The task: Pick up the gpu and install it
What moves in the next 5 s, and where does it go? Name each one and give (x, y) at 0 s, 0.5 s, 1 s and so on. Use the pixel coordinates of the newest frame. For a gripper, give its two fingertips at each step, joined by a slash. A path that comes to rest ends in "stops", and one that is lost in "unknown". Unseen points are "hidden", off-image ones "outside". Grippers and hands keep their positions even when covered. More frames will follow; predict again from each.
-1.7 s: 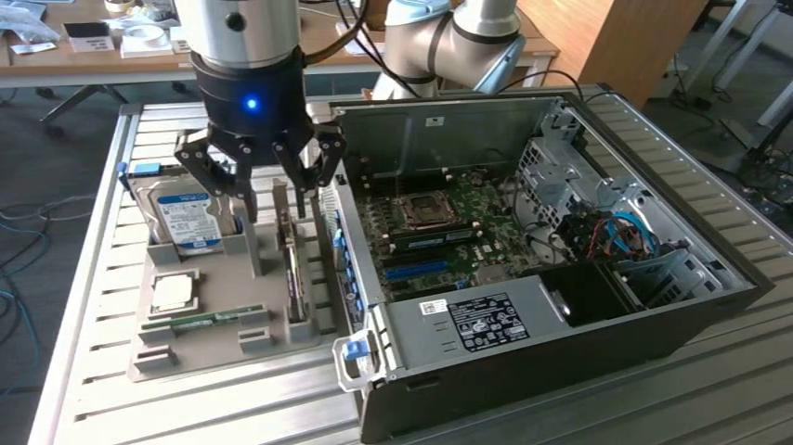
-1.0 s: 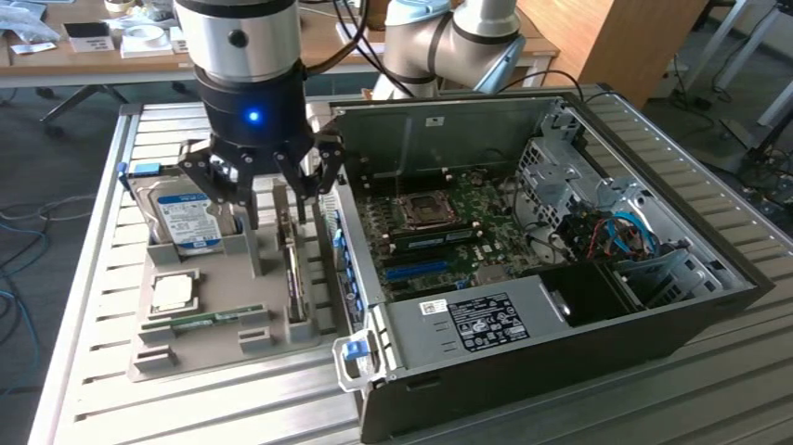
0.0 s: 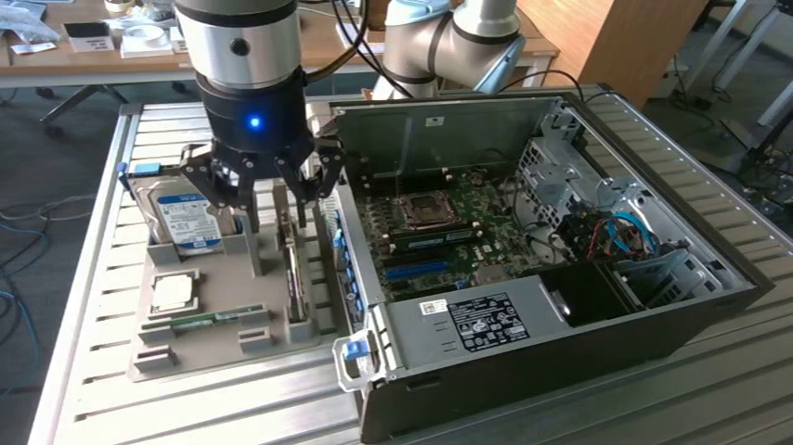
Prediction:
gripper: (301, 223)/(258, 227) (301, 226)/(259, 231) (302, 232)/(260, 237) (302, 238)/(261, 242) (303, 243)/(262, 247) (303, 248)/(263, 252) (304, 248)/(264, 252) (305, 250)/(266, 255) (306, 255)/(267, 260) stops

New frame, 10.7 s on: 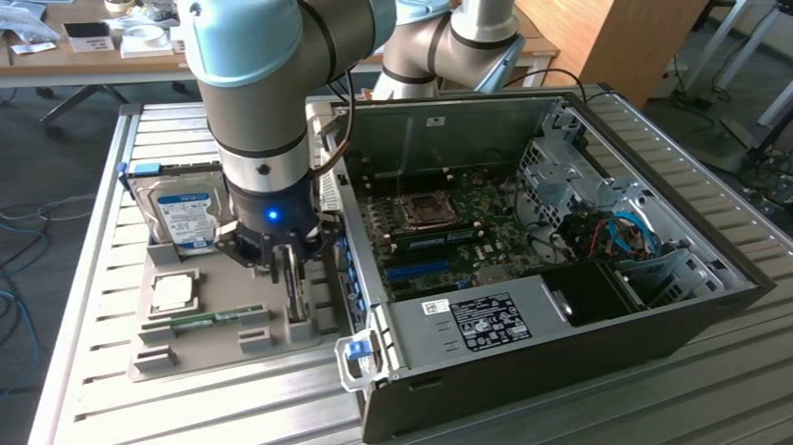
graphics card: (292, 273) (291, 273) (290, 273) (290, 273) (290, 273) (289, 270) (288, 266) (287, 260) (285, 251) (283, 240) (281, 229)
gripper: (304, 274)/(276, 278) (297, 276)/(283, 278) (297, 276)/(283, 278) (297, 276)/(283, 278) (297, 276)/(283, 278) (297, 273)/(283, 275) (296, 268)/(282, 270) (295, 261)/(280, 263) (294, 251)/(279, 253) (292, 239)/(277, 241) (290, 226)/(274, 228)

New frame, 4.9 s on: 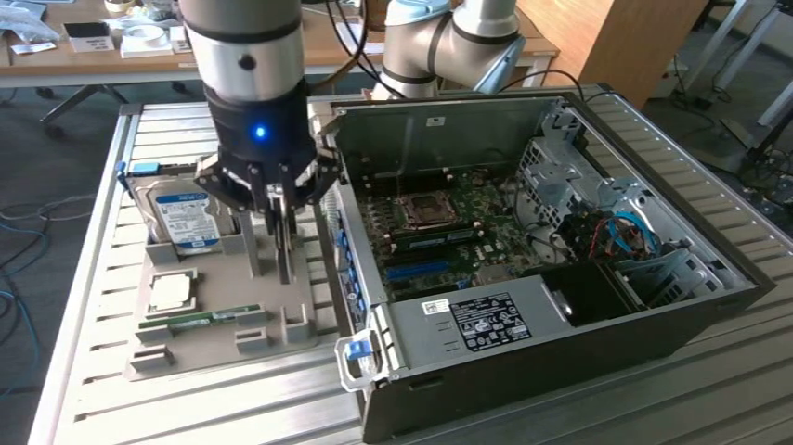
graphics card: (281, 231) (280, 220) (278, 208) (276, 197) (275, 185) (273, 174) (273, 170) (273, 168) (273, 168) (278, 167) (286, 167)
gripper: (291, 229)/(275, 230) (289, 216)/(273, 218) (288, 204)/(271, 206) (286, 191)/(268, 192) (284, 178)/(266, 180) (283, 168)/(265, 170) (283, 163)/(264, 164) (283, 162)/(264, 164) (283, 162)/(264, 164) (287, 162)/(268, 163) (294, 161)/(276, 162)

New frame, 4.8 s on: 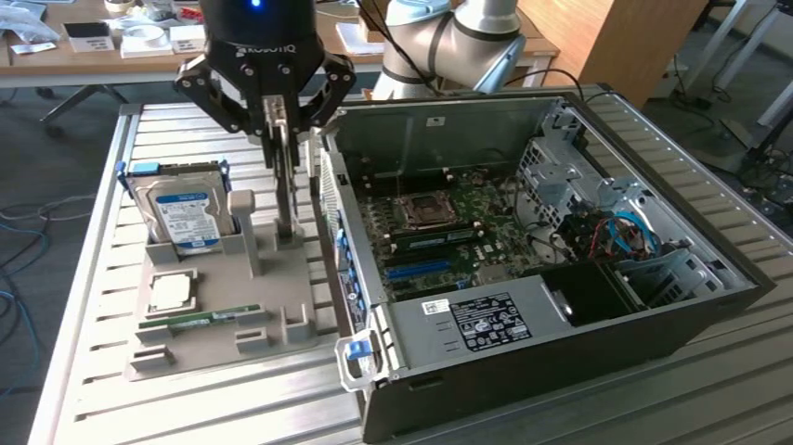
graphics card: (283, 167) (291, 166) (300, 165) (309, 164) (317, 163) (323, 162) (330, 161) (338, 161) (345, 160) (355, 159) (366, 158)
gripper: (291, 161)/(273, 163) (299, 161)/(280, 162) (309, 159)/(290, 161) (318, 159)/(300, 160) (325, 158)/(307, 159) (331, 157)/(313, 158) (334, 157)/(316, 158) (340, 156)/(322, 157) (348, 155)/(330, 156) (359, 154)/(341, 155) (372, 153)/(354, 154)

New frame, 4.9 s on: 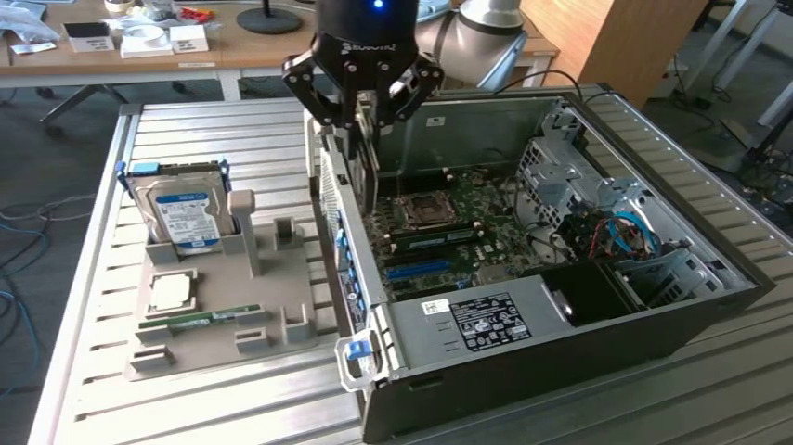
graphics card: (365, 158) (370, 158) (375, 157) (382, 156) (394, 156) (410, 154) (424, 152) (437, 151) (441, 150) (445, 150) (449, 150)
gripper: (369, 153)/(352, 154) (378, 152)/(361, 153) (378, 152)/(361, 153) (384, 151)/(367, 152) (396, 150)/(380, 151) (410, 148)/(394, 149) (426, 147)/(410, 148) (438, 145)/(423, 146) (446, 145)/(431, 146) stops

